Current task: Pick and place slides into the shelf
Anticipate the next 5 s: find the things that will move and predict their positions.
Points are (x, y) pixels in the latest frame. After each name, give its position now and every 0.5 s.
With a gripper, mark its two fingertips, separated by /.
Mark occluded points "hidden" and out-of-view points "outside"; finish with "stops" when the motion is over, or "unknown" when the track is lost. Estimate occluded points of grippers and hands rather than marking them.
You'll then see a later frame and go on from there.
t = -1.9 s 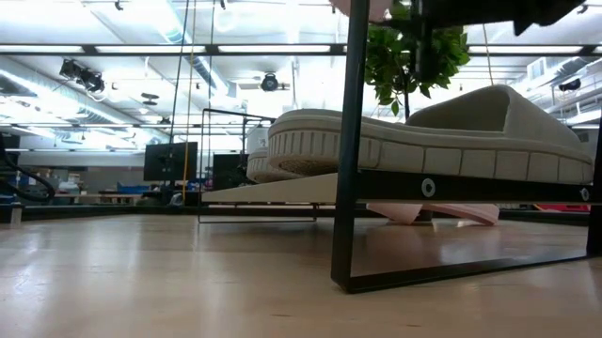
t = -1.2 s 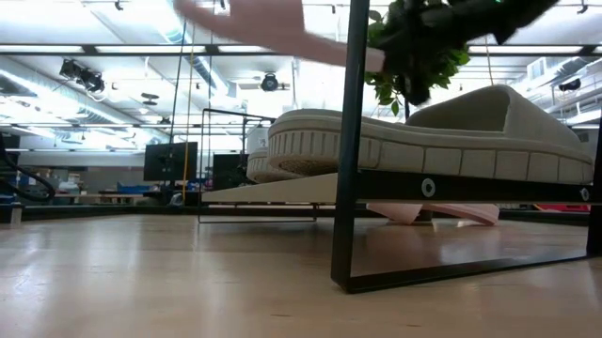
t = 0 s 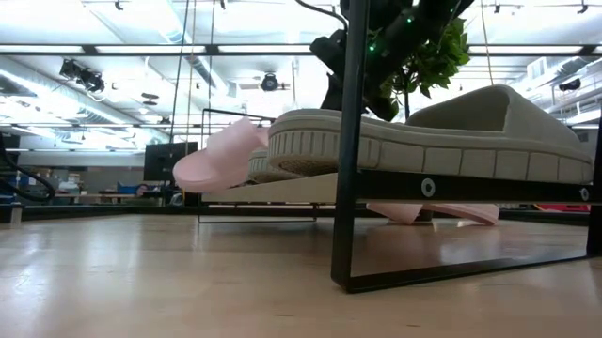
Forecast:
pink slide sandal: (243, 155) (243, 158) (243, 161) (244, 165) (244, 168) stops
robot's right gripper: (319, 121)/(323, 124) (319, 130)/(322, 133) (318, 137)/(321, 139) (317, 156)/(320, 157) (316, 156)/(324, 159) (318, 151)/(326, 153) (384, 143)/(383, 143) (466, 155)/(457, 155) (472, 179)/(454, 171) (460, 199)/(444, 185) (459, 215)/(451, 202)

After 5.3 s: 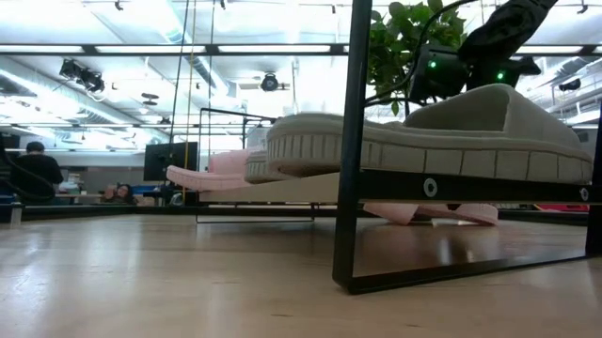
pink slide sandal: (430, 208) (442, 200) hidden (430, 38) (459, 13) (474, 0) (474, 0) (458, 3) (422, 11) (358, 15) (290, 35)
robot's left gripper: outside outside outside outside outside outside outside outside outside outside (220, 4)/outside
robot's right gripper: (458, 209)/(456, 205) (469, 190)/(468, 189) (478, 148)/(478, 148) (474, 33)/(473, 34) outside outside outside outside outside outside outside

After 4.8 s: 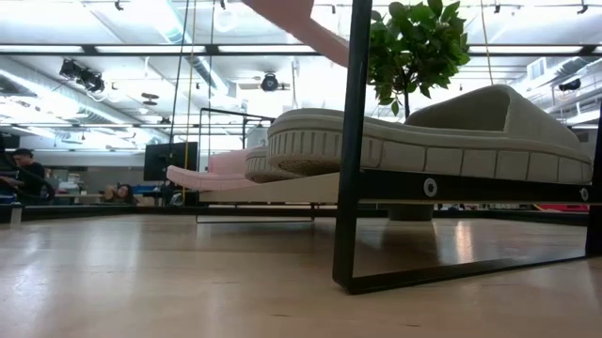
pink slide sandal: (296, 15) (280, 66) (256, 105) (245, 120) (249, 133) (253, 146) (256, 157) (256, 160) (256, 163) stops
black-framed wooden shoe shelf: (392, 180) (392, 180) (392, 180) (392, 180) (405, 180) (418, 180) (428, 180) stops
robot's left gripper: outside (222, 43)/(226, 37) (211, 91)/(216, 86) (195, 109)/(201, 103) (191, 117)/(197, 112) (198, 161)/(206, 154) (195, 161)/(213, 146) (194, 165)/(220, 148) (188, 172)/(221, 151) (186, 172)/(230, 144) (171, 184)/(227, 150)

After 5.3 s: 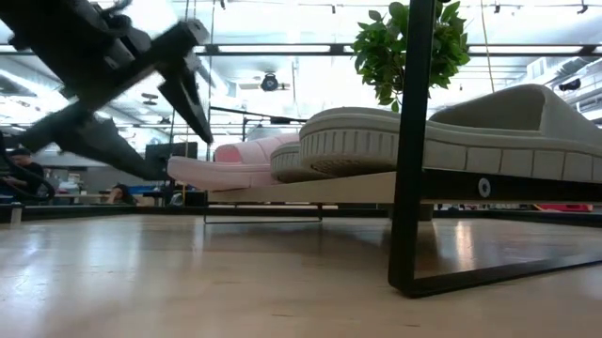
robot's left gripper: (158, 176)/(214, 142) (181, 65)/(217, 13) outside outside outside outside (161, 5)/(161, 5) (148, 3)/(148, 3) (145, 11)/(145, 11) (148, 26)/(148, 26) (144, 69)/(144, 68)
robot's right gripper: outside outside outside/(480, 3) outside outside outside (449, 0)/(449, 0) stops

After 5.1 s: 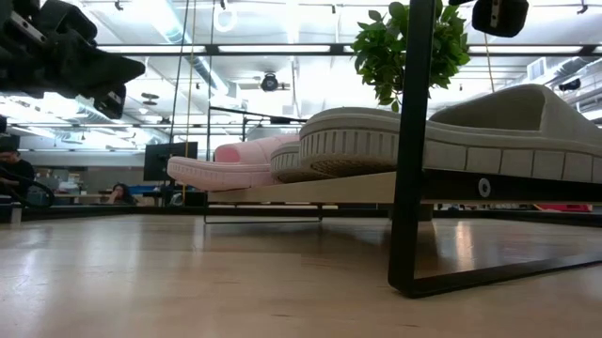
robot's right gripper: (451, 2)/(451, 2) (462, 16)/(462, 16) (459, 54)/(459, 54) (483, 78)/(483, 78) (494, 70)/(494, 70) (489, 74)/(489, 74) (496, 66)/(496, 66) (495, 67)/(495, 67) (496, 72)/(492, 74) stops

